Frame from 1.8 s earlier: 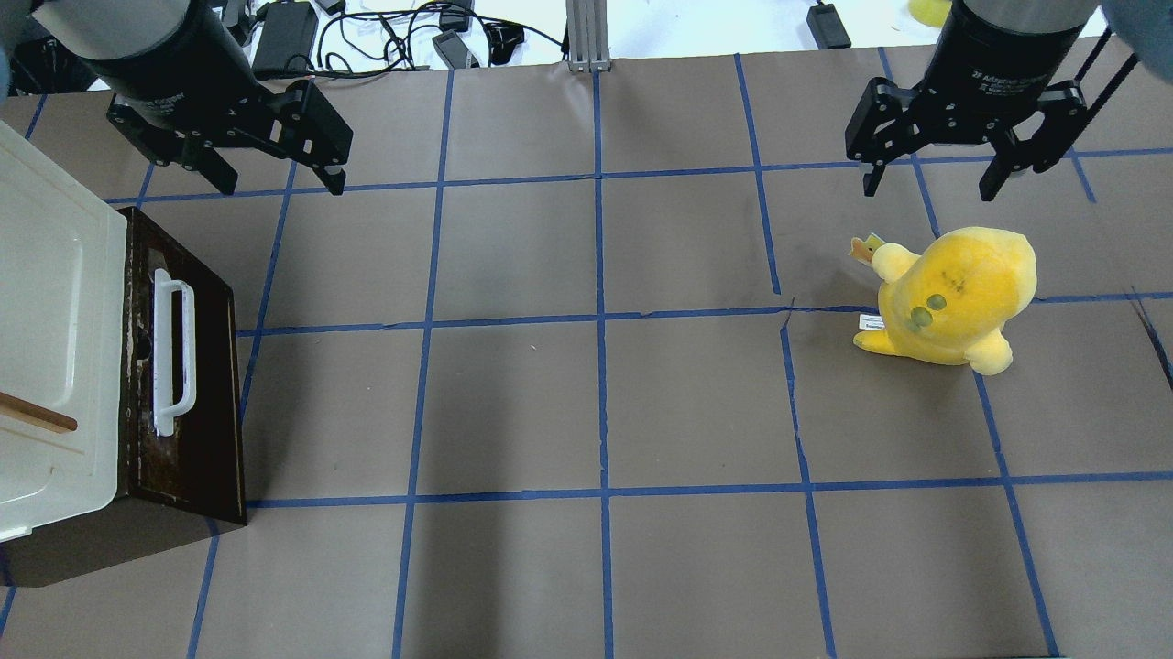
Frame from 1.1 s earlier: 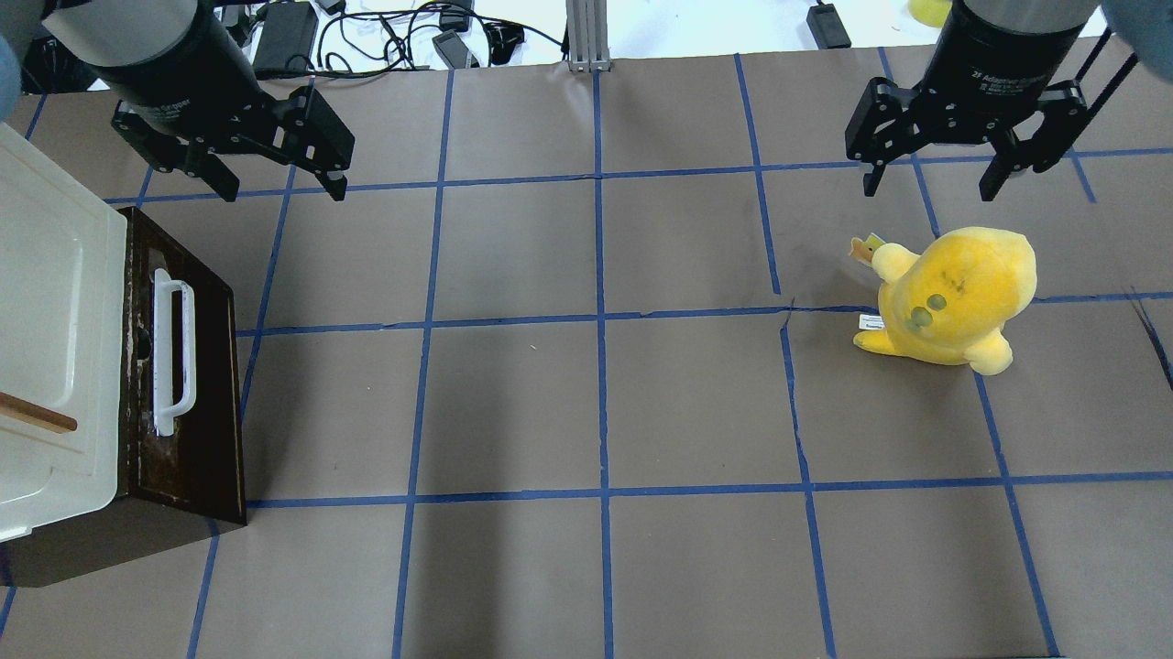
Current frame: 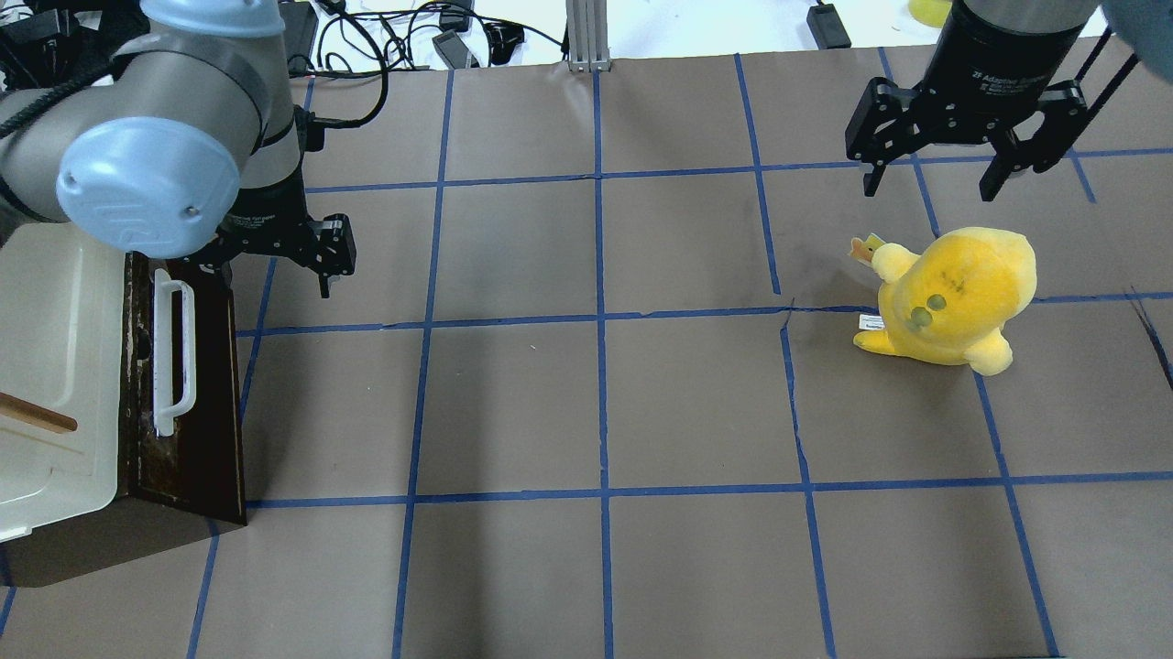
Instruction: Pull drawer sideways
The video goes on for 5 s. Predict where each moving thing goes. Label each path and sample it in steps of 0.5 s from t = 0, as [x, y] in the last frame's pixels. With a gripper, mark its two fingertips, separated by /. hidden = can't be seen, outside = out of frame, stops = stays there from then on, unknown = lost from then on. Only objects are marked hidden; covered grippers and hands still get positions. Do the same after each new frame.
robot's left gripper: [236, 284]/[327, 289] [222, 298]/[308, 311] [195, 295]/[279, 317] [167, 285]/[248, 310] [172, 298]/[248, 321] [164, 308]/[237, 333] [155, 306]/[224, 337] [143, 303]/[211, 338] [150, 305]/[206, 336] [154, 310]/[199, 334] [160, 314]/[191, 331]

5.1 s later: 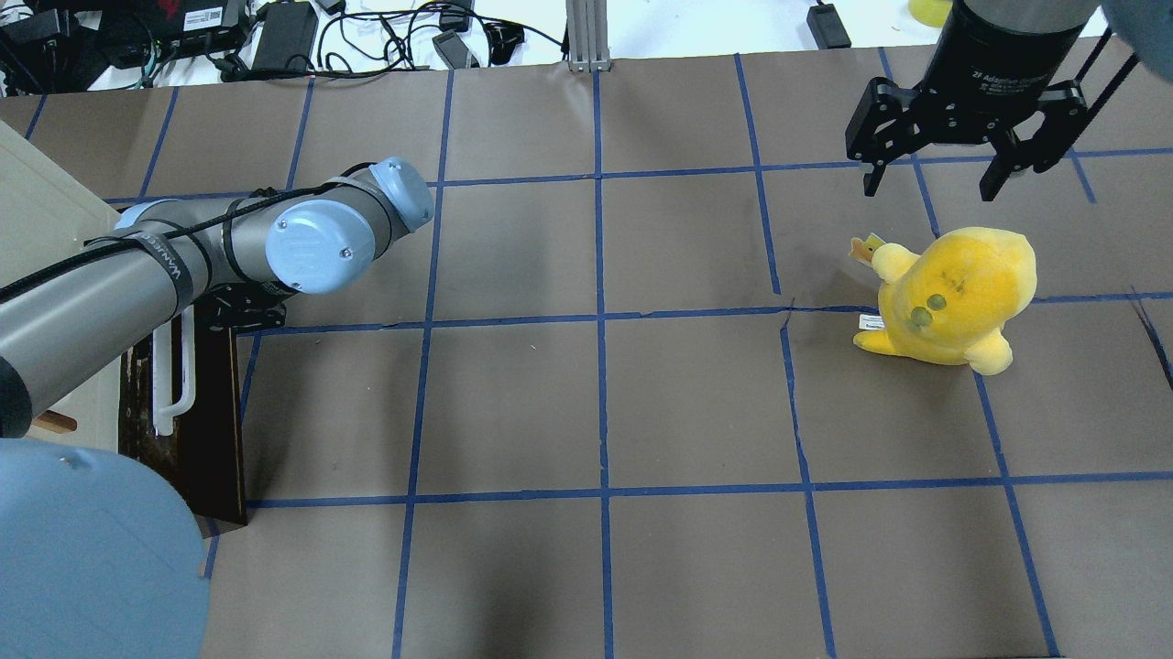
dark wooden drawer with white handle: [103, 366] [102, 366] [101, 366] [104, 365] [108, 364] [111, 363] [118, 361] [124, 359] [139, 356] [157, 353] [170, 351]
robot's left gripper: [161, 314]/[191, 331] [167, 318]/[186, 328] [169, 319]/[185, 328] [173, 321]/[189, 330] [176, 317]/[191, 325] [178, 315]/[194, 323] [188, 309]/[204, 317] [195, 304]/[210, 313] [206, 303]/[222, 311] [230, 301]/[245, 309] [242, 290]/[257, 299]

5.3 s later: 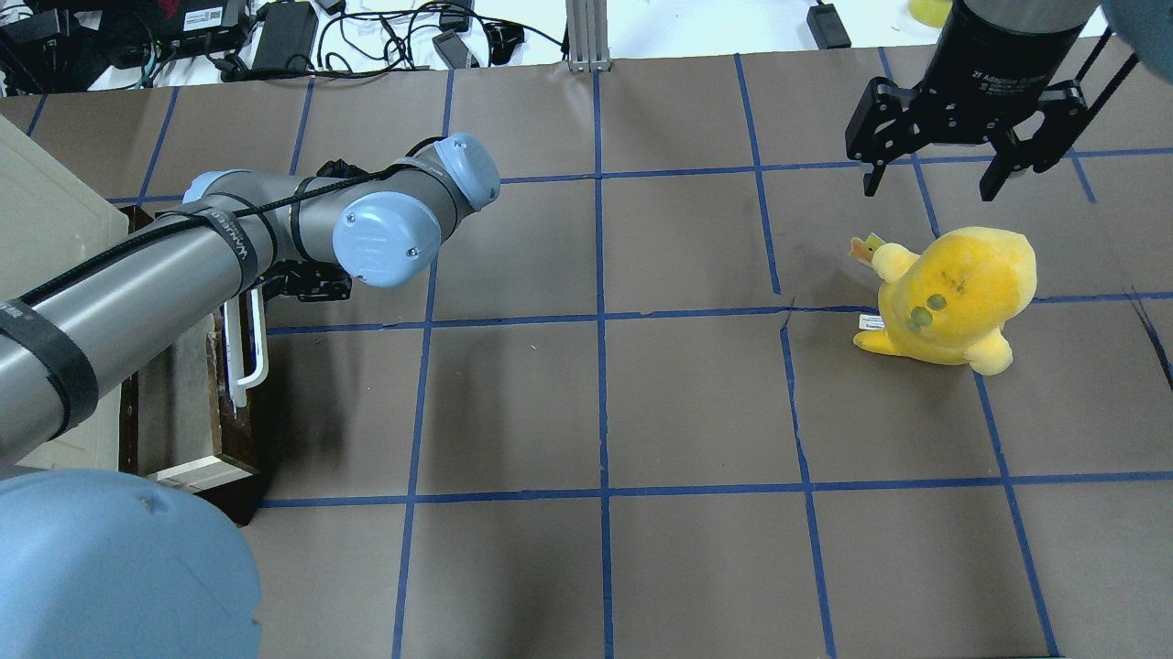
robot's left gripper: [243, 288]/[258, 296] [249, 291]/[264, 299] [257, 292]/[271, 300] [262, 281]/[277, 290] [264, 280]/[279, 288] [265, 278]/[280, 286] [250, 257]/[294, 283] [271, 211]/[346, 241] [238, 164]/[327, 173] [196, 173]/[289, 172] [199, 180]/[290, 178]

